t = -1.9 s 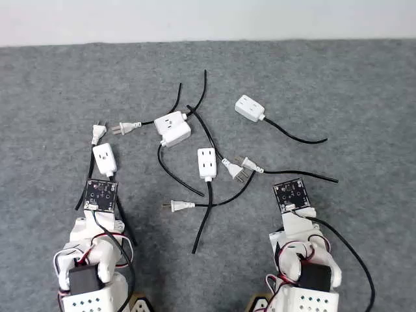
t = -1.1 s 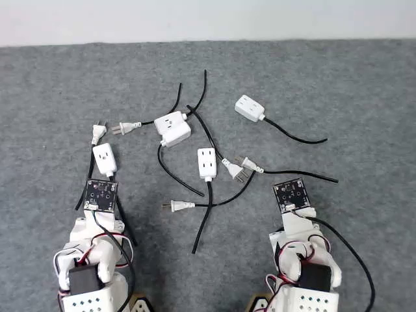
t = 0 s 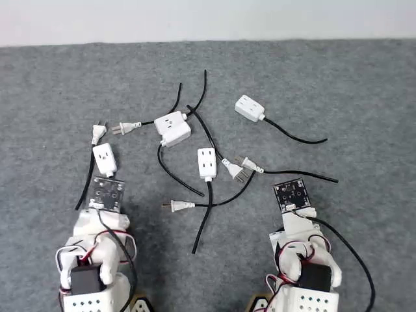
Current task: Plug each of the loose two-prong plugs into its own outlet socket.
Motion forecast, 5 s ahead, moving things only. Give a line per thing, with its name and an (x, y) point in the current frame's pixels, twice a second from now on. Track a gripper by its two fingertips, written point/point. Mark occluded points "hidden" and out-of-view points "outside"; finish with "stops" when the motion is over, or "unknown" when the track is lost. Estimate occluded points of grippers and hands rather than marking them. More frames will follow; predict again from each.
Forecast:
white outlet socket with black cord: (207, 164) (207, 164) (207, 164) (207, 164) (207, 164) (200, 168) (196, 174) (194, 181) stops
left gripper: (112, 208)/(123, 209) (105, 186)/(126, 178) (126, 163)/(149, 161) (165, 157)/(190, 156) (188, 159)/(214, 159) (189, 166)/(212, 167) (186, 173)/(208, 174) (184, 179)/(205, 181) (185, 179)/(206, 181) (183, 174)/(207, 176) (165, 175)/(192, 176)
right gripper: (290, 223)/(283, 225) (290, 216)/(283, 219) (300, 217)/(291, 219) (300, 216)/(291, 217) (300, 216)/(291, 217) (300, 216)/(291, 217) (300, 215)/(291, 216) (300, 214)/(291, 216) (299, 215)/(291, 216) (298, 216)/(291, 218) (297, 208)/(287, 209)

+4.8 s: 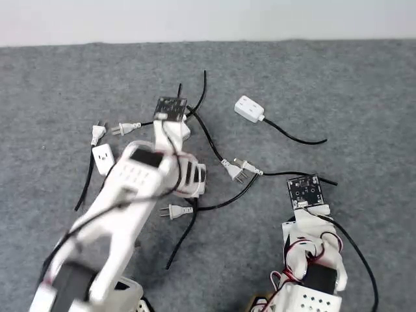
white two-prong plug with black cord: (250, 167) (250, 167) (250, 167) (250, 167) (250, 167) (250, 167) (250, 167) (250, 167) (248, 167) (242, 170) (238, 171)
white two-prong plug with black cord: (234, 170) (234, 170) (234, 170) (234, 170) (234, 170) (234, 170) (234, 170) (233, 170) (231, 171) (228, 174) (223, 177)
left gripper: (177, 170)/(203, 172) (148, 183)/(175, 183) (120, 196)/(147, 195) (114, 198)/(142, 197) (114, 198)/(142, 197) (114, 198)/(142, 197) (114, 198)/(142, 197) (114, 198)/(142, 197) stops
right gripper: (298, 216)/(291, 218) (295, 197)/(281, 197) (292, 179)/(272, 176) (295, 174)/(274, 166) (299, 173)/(279, 159) (304, 171)/(287, 157) (307, 171)/(291, 157) (290, 169)/(274, 156) (267, 170)/(250, 158) (258, 173)/(242, 161) (249, 177)/(235, 164)

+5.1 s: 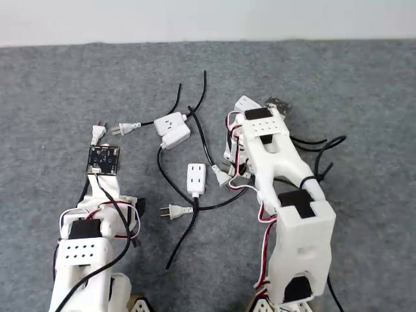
white two-prong plug with black cord: (237, 172) (239, 169) (240, 171) (249, 181) (276, 190) (308, 198) (313, 200) hidden hidden hidden hidden
left gripper: (116, 198)/(144, 200) (116, 198)/(144, 200) (116, 198)/(144, 200) (116, 198)/(144, 200) (116, 198)/(144, 200) (116, 198)/(144, 200) (116, 198)/(144, 200) (118, 194)/(146, 196) (118, 191)/(146, 193) stops
right gripper: (247, 178)/(234, 165) (253, 178)/(243, 164) (252, 176)/(245, 166) (260, 171)/(255, 165) (283, 168)/(277, 165) (309, 165)/(303, 165) (326, 185)/(315, 191) (323, 198)/(310, 212) (317, 194)/(304, 210) (317, 191)/(306, 203) (322, 190)/(314, 197)

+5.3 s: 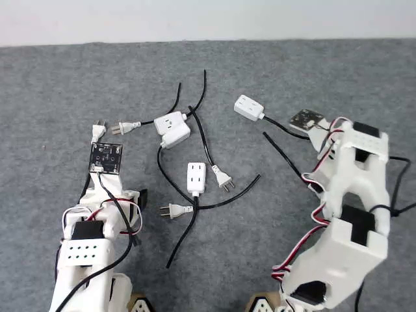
left gripper: (118, 189)/(146, 190) (118, 189)/(146, 190) (119, 189)/(146, 190) (122, 186)/(146, 188) (132, 180)/(154, 185) (143, 183)/(161, 195) (155, 185)/(168, 205) (153, 181)/(170, 199) (149, 177)/(168, 192) (140, 174)/(161, 183) (142, 175)/(161, 189)
right gripper: (322, 187)/(314, 192) (318, 186)/(311, 192) (317, 184)/(310, 190) (313, 169)/(305, 174) (285, 141)/(275, 143) (253, 149)/(244, 153) (221, 158)/(212, 163) (216, 171)/(207, 177) (215, 173)/(207, 179) (221, 160)/(211, 164) (215, 167)/(206, 173)

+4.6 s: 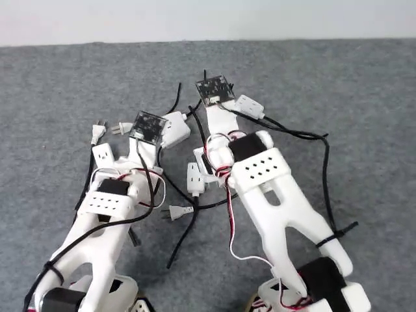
white outlet socket with black cord: (196, 180) (196, 180) hidden (196, 180) (196, 180) (196, 180) (196, 180) (197, 180) (196, 184) (196, 191) (193, 190)
left gripper: (138, 173)/(159, 181) (143, 176)/(162, 191) (146, 185)/(161, 205) (139, 181)/(157, 194) (134, 168)/(155, 174) (134, 161)/(155, 168) (134, 161)/(154, 167) (134, 161)/(154, 167) (134, 160)/(154, 166) (133, 160)/(153, 165) (127, 159)/(146, 162)
right gripper: (222, 157)/(212, 161) (214, 169)/(205, 176) (210, 173)/(202, 181) (212, 157)/(202, 162) (212, 151)/(202, 154) (212, 152)/(203, 154) (213, 151)/(203, 152) (212, 159)/(202, 160) (208, 168)/(198, 171) (203, 176)/(194, 181) (201, 178)/(192, 183)

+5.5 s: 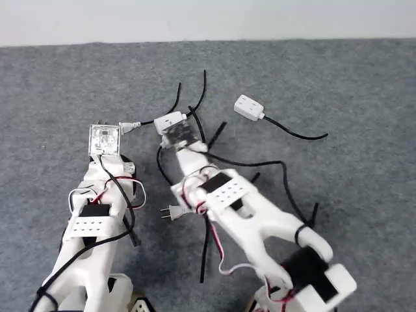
white outlet socket with black cord: (195, 191) (212, 179) hidden hidden hidden hidden hidden hidden hidden hidden hidden
white two-prong plug with black cord: (196, 181) (215, 168) hidden hidden hidden hidden hidden hidden hidden hidden hidden
white outlet socket with curved black cord: (176, 135) (176, 135) (176, 135) (176, 135) (176, 135) (176, 135) (175, 136) (173, 140) (174, 149) (175, 158) (176, 164)
left gripper: (109, 157)/(127, 156) (109, 157)/(127, 156) (113, 157)/(132, 157) (120, 157)/(141, 158) (128, 158)/(150, 159) (146, 145)/(170, 151) (160, 135)/(180, 146) (163, 137)/(181, 148) (165, 146)/(183, 155) (166, 156)/(185, 162) (166, 162)/(187, 166)
right gripper: (201, 179)/(192, 184) (220, 166)/(211, 171) outside outside outside outside outside outside outside outside outside

